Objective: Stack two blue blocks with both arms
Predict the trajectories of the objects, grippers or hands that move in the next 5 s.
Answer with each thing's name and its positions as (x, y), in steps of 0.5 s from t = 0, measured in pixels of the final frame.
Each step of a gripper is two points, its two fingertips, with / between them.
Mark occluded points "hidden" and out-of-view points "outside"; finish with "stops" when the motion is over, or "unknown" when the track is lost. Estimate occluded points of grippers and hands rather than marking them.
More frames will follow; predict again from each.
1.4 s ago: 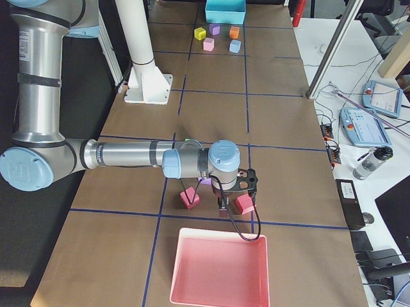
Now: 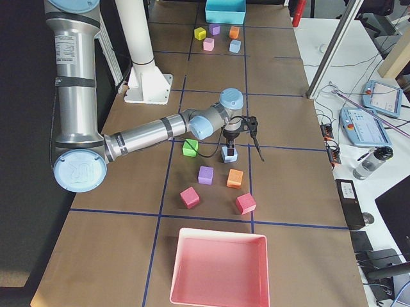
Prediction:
light blue block: (229, 154) (229, 154) (229, 154) (229, 154) (229, 154) (229, 154) (234, 147) (231, 119) (228, 89) (226, 88) (224, 88)
robot's right gripper: (231, 138)/(231, 155) (227, 136)/(229, 151) (226, 138)/(231, 151) (227, 143)/(233, 156) (227, 147)/(232, 160) (226, 148)/(230, 159) (230, 142)/(233, 151) (233, 113)/(235, 121) (227, 86)/(227, 93) (224, 81)/(223, 87) (224, 85)/(223, 91)

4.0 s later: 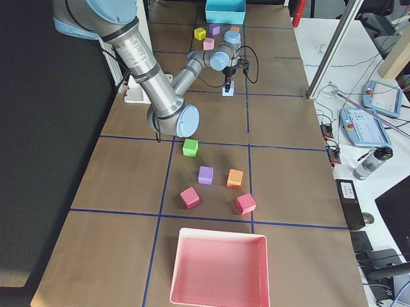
robot's left gripper: outside outside outside outside outside (232, 0)/(228, 5) (233, 17)/(228, 22) (234, 32)/(230, 38) (234, 39)/(230, 45) (235, 41)/(231, 48) (235, 42)/(232, 49)
robot's right gripper: (227, 86)/(227, 93) (224, 82)/(223, 87) (224, 85)/(223, 91) (224, 84)/(223, 91) (228, 77)/(227, 87) (234, 73)/(232, 82) (237, 82)/(238, 92) (237, 88)/(239, 99) stops

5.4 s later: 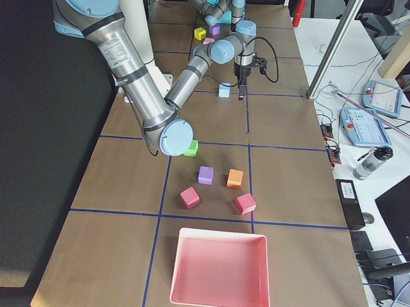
light blue block: hidden hidden hidden (231, 66) (227, 75) (227, 78) (226, 80) stops
robot's left gripper: (234, 44)/(233, 48) (234, 40)/(233, 44) (236, 45)/(236, 49) (230, 63)/(231, 68) (226, 73)/(226, 77) (225, 76)/(226, 81) (225, 78)/(226, 83) (226, 77)/(226, 84) (227, 74)/(228, 83) (230, 59)/(231, 67) (235, 31)/(234, 38)
robot's right gripper: (240, 88)/(241, 100) (244, 90)/(245, 102) (246, 117)/(252, 132) (244, 143)/(250, 161) (241, 155)/(247, 174) (238, 158)/(243, 178) (238, 158)/(242, 178) (239, 158)/(243, 178) (238, 158)/(242, 178) (233, 165)/(236, 185) (221, 180)/(223, 202)

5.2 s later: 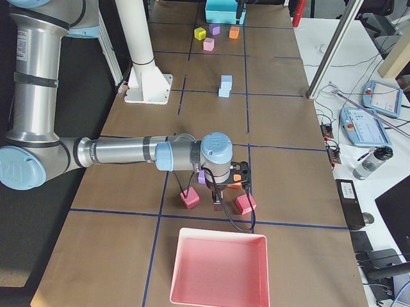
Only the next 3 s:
robot's left gripper: (239, 17)/(237, 24) outside/(240, 3) outside outside stops

